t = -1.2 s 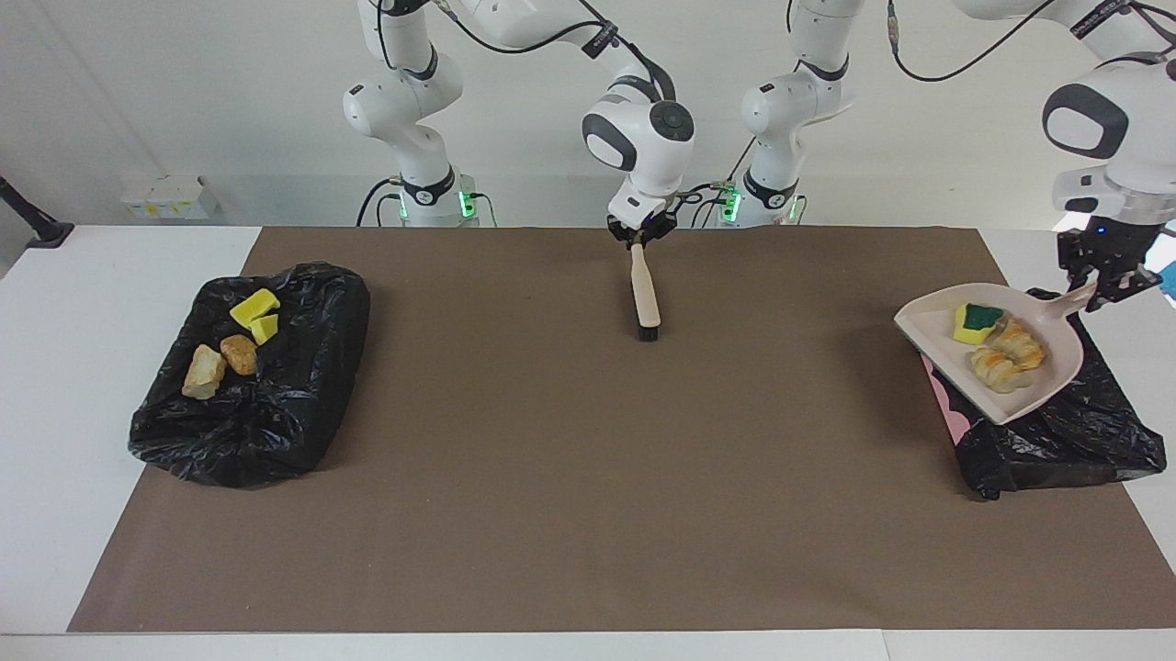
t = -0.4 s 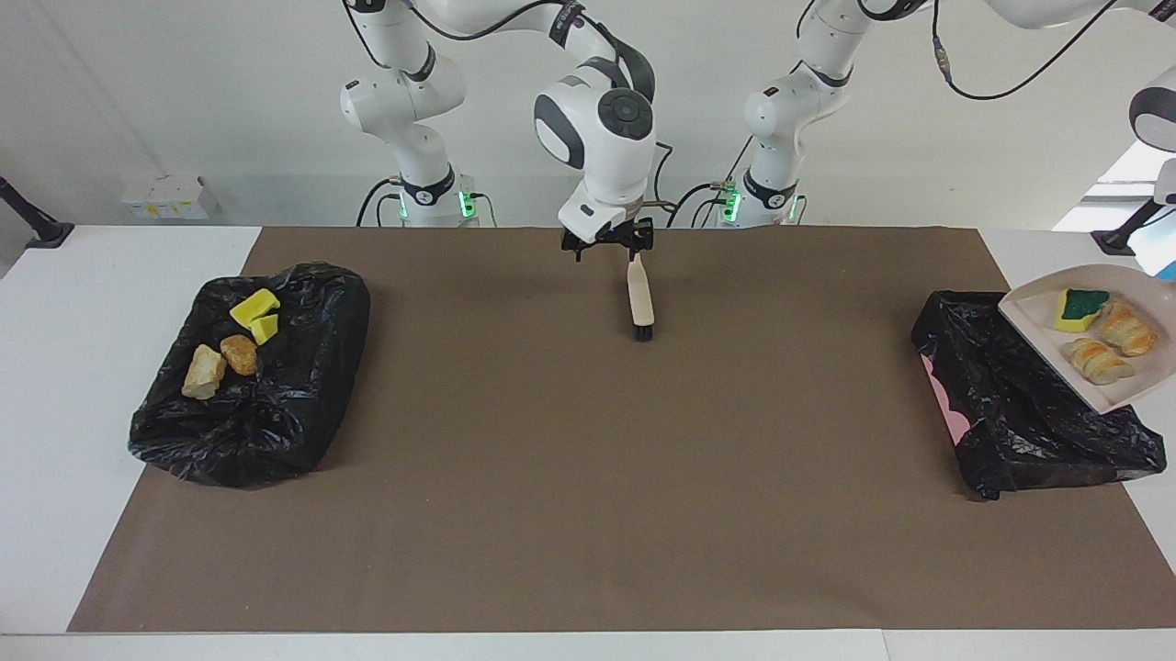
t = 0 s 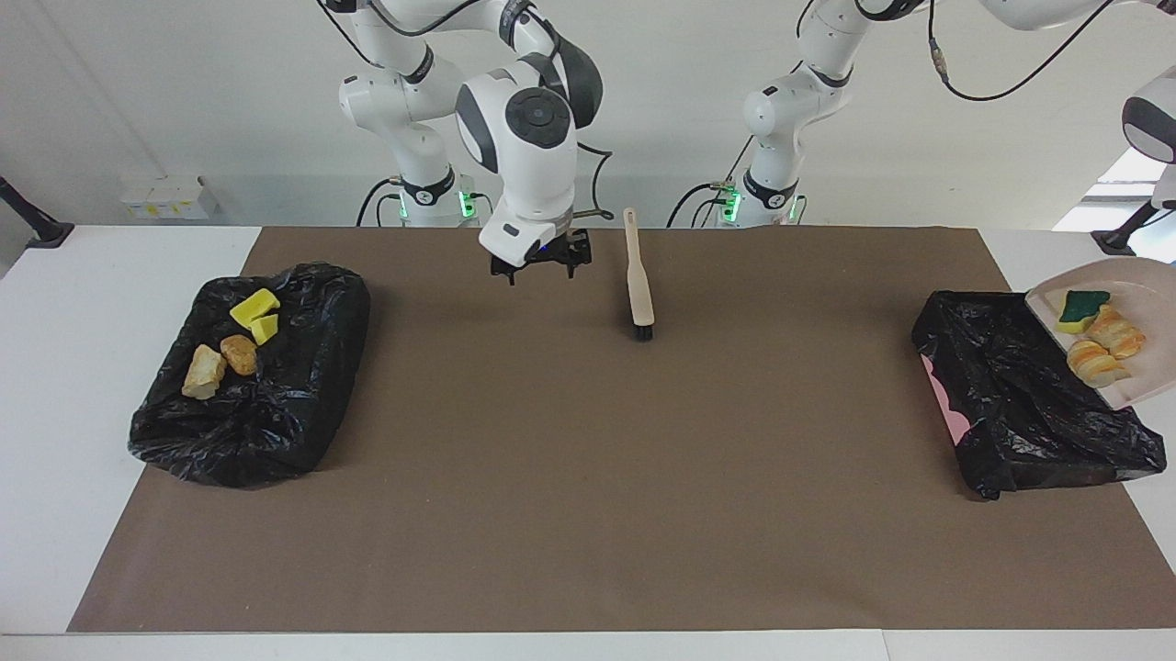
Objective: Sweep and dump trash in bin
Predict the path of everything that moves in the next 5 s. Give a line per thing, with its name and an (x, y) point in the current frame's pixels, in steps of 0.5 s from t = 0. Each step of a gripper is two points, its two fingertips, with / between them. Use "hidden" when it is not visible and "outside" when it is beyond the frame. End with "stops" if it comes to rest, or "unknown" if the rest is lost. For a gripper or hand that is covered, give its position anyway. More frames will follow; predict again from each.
beige dustpan: (1119, 325) (1141, 323) (1111, 346) (985, 392) (885, 435) (799, 455) (719, 455) (680, 453) (669, 459) stops
yellow and green sponge: (1082, 310) (1014, 323) (1012, 323) hidden (1012, 323) stops
golden pastry: (1114, 330) (1040, 366) (1038, 367) hidden (1038, 367) stops
pale pastry: (1095, 364) (1013, 376) (1011, 376) hidden (1011, 376) stops
robot's left gripper: outside outside outside (1067, 317)/(1086, 329) (906, 362)/(926, 371) (808, 371)/(828, 376) (716, 371)/(735, 374) (666, 370)/(685, 371) (658, 381)/(675, 382) (660, 382)/(677, 383) (654, 382)/(700, 383)
robot's right gripper: (516, 281)/(569, 274) (423, 298)/(482, 288) (370, 289)/(433, 285) (288, 281)/(354, 285) (262, 265)/(324, 270) (271, 261)/(334, 265) stops

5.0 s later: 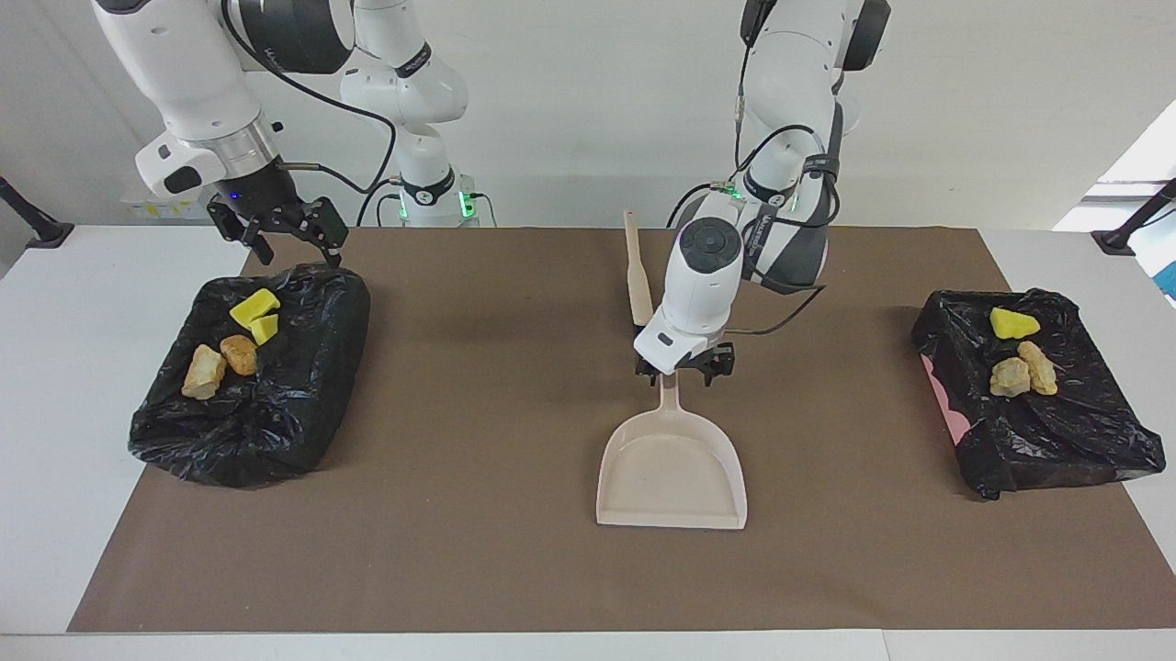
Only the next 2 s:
robot's left gripper: (656, 382)/(705, 382) (775, 355)/(836, 359) (928, 269)/(996, 272) (940, 225)/(1008, 229) (938, 225)/(1006, 229)

